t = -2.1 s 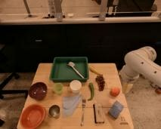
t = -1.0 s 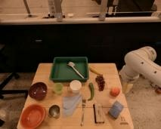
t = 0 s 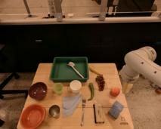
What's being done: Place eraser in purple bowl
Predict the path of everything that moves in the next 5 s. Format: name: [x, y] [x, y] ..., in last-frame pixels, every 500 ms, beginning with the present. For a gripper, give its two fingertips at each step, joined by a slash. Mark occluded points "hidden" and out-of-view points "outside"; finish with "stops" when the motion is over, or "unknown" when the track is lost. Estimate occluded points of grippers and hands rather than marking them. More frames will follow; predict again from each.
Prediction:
robot's right gripper: [124, 93]/[119, 75] [124, 93]/[119, 75] [122, 96]/[112, 78] [121, 98]/[105, 84] [120, 99]/[103, 85] [119, 99]/[100, 88] [112, 100]/[92, 98] [110, 102]/[91, 100] [110, 102]/[91, 101] [110, 104]/[92, 104] [110, 106]/[92, 106]

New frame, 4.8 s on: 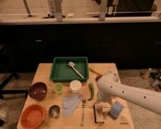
whiteboard eraser: [99, 113] [99, 113] [99, 113] [99, 113] [99, 113] [99, 113] [99, 112] [98, 112] [96, 111] [93, 111] [91, 110]
robot's right gripper: [110, 105]/[92, 105] [109, 106]/[91, 106] [107, 106]/[89, 106] [106, 107]/[88, 107] [105, 108]/[89, 108] [100, 107]/[93, 107] [98, 106]/[97, 106] [97, 105]/[96, 105] [95, 104]/[94, 104] [90, 103]/[89, 103] [90, 103]/[89, 102]

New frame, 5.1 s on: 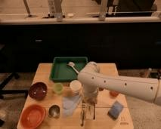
whiteboard eraser: [90, 110] [89, 110] [88, 106] [86, 104] [85, 102] [84, 102] [81, 100] [78, 98] [73, 96] [69, 95] [69, 95]
robot's right gripper: [90, 103]/[89, 103] [89, 103]/[88, 103] [89, 99]/[88, 98] [89, 97]/[88, 96] [88, 96]/[87, 96] [88, 96]/[87, 95] [86, 94]/[85, 94] [83, 93]/[83, 92] [78, 91]/[78, 90] [75, 90]/[74, 89] [76, 91]/[75, 90]

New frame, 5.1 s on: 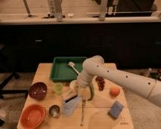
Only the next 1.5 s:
whiteboard eraser: [69, 95] [65, 94] [56, 90] [52, 90]
robot's right gripper: [75, 92]/[75, 91] [70, 90]/[70, 89] [62, 86]/[62, 85] [58, 87]/[58, 86]

